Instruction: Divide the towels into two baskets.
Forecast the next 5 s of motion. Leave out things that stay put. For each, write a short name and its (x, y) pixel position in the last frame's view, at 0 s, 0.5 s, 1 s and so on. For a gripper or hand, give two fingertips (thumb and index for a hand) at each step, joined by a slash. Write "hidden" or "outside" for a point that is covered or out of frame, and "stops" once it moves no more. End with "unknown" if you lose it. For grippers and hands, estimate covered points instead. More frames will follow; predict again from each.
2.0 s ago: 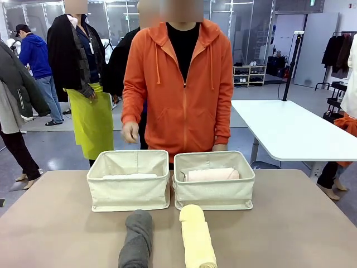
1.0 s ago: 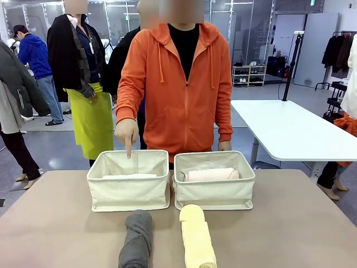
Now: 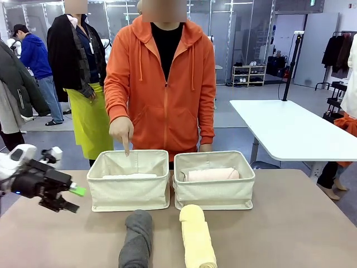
rolled dark gray towel: (137, 242) (137, 242) (137, 242) (137, 242) (138, 239) (137, 233) (137, 227) (124, 223) (102, 221) (88, 213) (104, 183)
robot's left gripper: (81, 194)/(75, 209) (115, 206)/(103, 220) (138, 221)/(121, 234) (146, 232)/(128, 244) (151, 236)/(138, 243) (149, 239)/(144, 241) (148, 228)/(142, 231) (121, 215)/(119, 212) (86, 219)/(91, 211) (84, 222)/(90, 214) (95, 179)/(101, 171)

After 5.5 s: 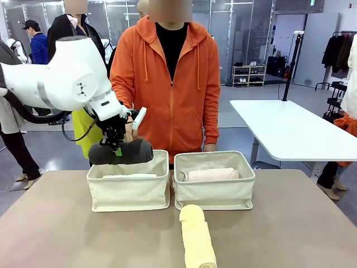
rolled dark gray towel: (121, 152) (124, 159) (127, 166) (131, 169) stops
hand on the left: (135, 140)/(131, 152) (134, 146)/(130, 155) (133, 152)/(130, 157) (136, 155)/(132, 159) (135, 155)/(131, 160) (135, 156)/(131, 160) (134, 157)/(130, 161) (134, 157)/(129, 162) (136, 157)/(131, 162) (141, 155)/(137, 160) (139, 149)/(134, 157)
hand on the right: (204, 156)/(208, 161) (204, 156)/(207, 162) (204, 156)/(207, 162) (203, 156)/(206, 161) (201, 156)/(205, 161) (200, 156)/(204, 161) (200, 156)/(203, 161) (200, 156)/(203, 161) (203, 156)/(207, 161) (214, 155)/(217, 161) (213, 155)/(216, 160)
robot's left gripper: (120, 153)/(124, 147) (125, 161)/(128, 155) (125, 170)/(132, 158) (123, 167)/(131, 151) (124, 168)/(132, 153) (124, 168)/(132, 152) (122, 155)/(127, 143) (70, 148)/(79, 148) (4, 182)/(17, 187) outside outside

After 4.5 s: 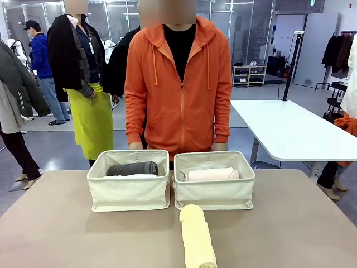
hand on the left: (141, 155)/(137, 160) (139, 149)/(134, 157) (137, 143)/(132, 154) (135, 138)/(129, 153) (133, 139)/(128, 154) (131, 139)/(126, 154) (130, 139)/(125, 155) (130, 140)/(125, 155) (128, 140)/(123, 156) stops
hand on the right: (214, 155)/(217, 161) (213, 155)/(216, 160) (212, 154)/(215, 160) (210, 154)/(214, 160) (205, 154)/(208, 159) (201, 154)/(205, 159) stops
robot's right gripper: outside outside outside (341, 216)/(340, 198) (291, 220)/(285, 203) (255, 213)/(243, 198) (233, 225)/(215, 213) (219, 235)/(200, 225) (209, 239)/(190, 230) (200, 245)/(185, 239) (193, 242)/(187, 240)

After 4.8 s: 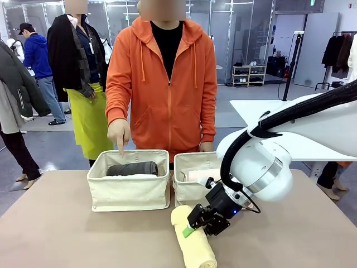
rolled yellow towel: (194, 240) (194, 237) (195, 226) (196, 213) (188, 194) (177, 174) (163, 162) (142, 160) (131, 160) (134, 163) (135, 165)
hand on the left: (127, 141)/(122, 157) (127, 142)/(122, 158) (127, 143)/(123, 159) (128, 143)/(123, 159) (128, 142)/(124, 159) (128, 141)/(124, 158) (129, 142)/(125, 157) (129, 146)/(125, 156) (129, 148)/(126, 156) outside outside
robot's right gripper: (195, 242)/(185, 239) (194, 239)/(187, 237) (194, 227)/(187, 225) (197, 209)/(191, 213) (198, 211)/(192, 215) (193, 189)/(189, 195) (156, 151)/(155, 158) (129, 152)/(129, 159) (127, 154)/(127, 162) (133, 152)/(134, 170) (133, 150)/(134, 169)

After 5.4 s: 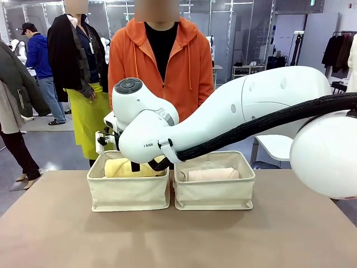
robot's right gripper: (133, 150)/(134, 170) (133, 150)/(134, 170) (133, 150)/(134, 170) (137, 141)/(134, 161) (168, 147)/(156, 162) (168, 147)/(156, 162) (174, 151)/(159, 163) (212, 145)/(195, 150) (266, 151)/(251, 142) (341, 160)/(348, 133) outside

